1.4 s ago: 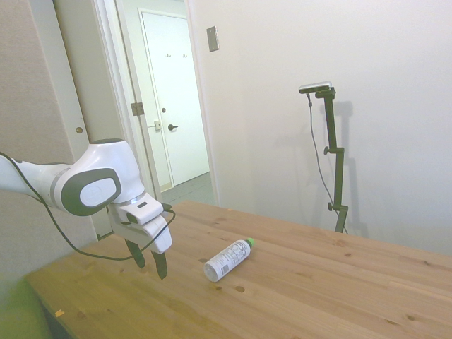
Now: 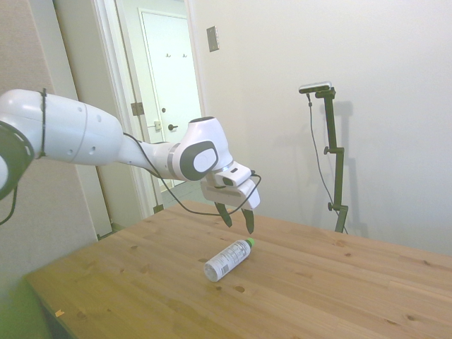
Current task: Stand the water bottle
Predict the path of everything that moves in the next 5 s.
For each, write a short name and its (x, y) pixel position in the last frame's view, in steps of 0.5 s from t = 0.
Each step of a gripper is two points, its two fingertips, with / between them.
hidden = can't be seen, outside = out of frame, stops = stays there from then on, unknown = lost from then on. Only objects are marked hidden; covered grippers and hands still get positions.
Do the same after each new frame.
white water bottle with green cap: (229, 259) (229, 259) (229, 259) (229, 260) (231, 262) (234, 245) (235, 228) (235, 215) (237, 210) (237, 213) (235, 216)
gripper: (250, 230)/(232, 224) (260, 244)/(242, 237) (262, 249)/(244, 242) (260, 250)/(245, 244) (258, 251)/(251, 248) (257, 237)/(252, 235) (245, 202)/(240, 201) (240, 192)/(236, 191) (242, 186)/(237, 185) (240, 188)/(236, 187) (238, 192)/(234, 191)

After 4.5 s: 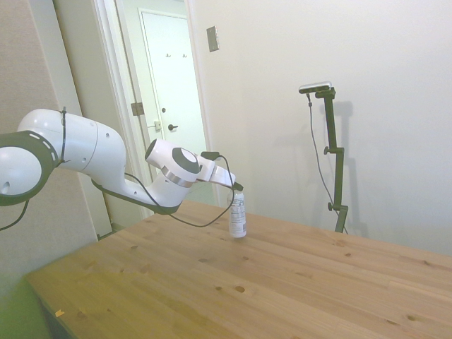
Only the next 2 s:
white water bottle with green cap: (237, 213) (235, 216) (233, 220) stops
gripper: (240, 188)/(236, 187) (238, 192)/(234, 191) (236, 195)/(232, 194) (238, 195)/(227, 192) (231, 178)/(218, 175)

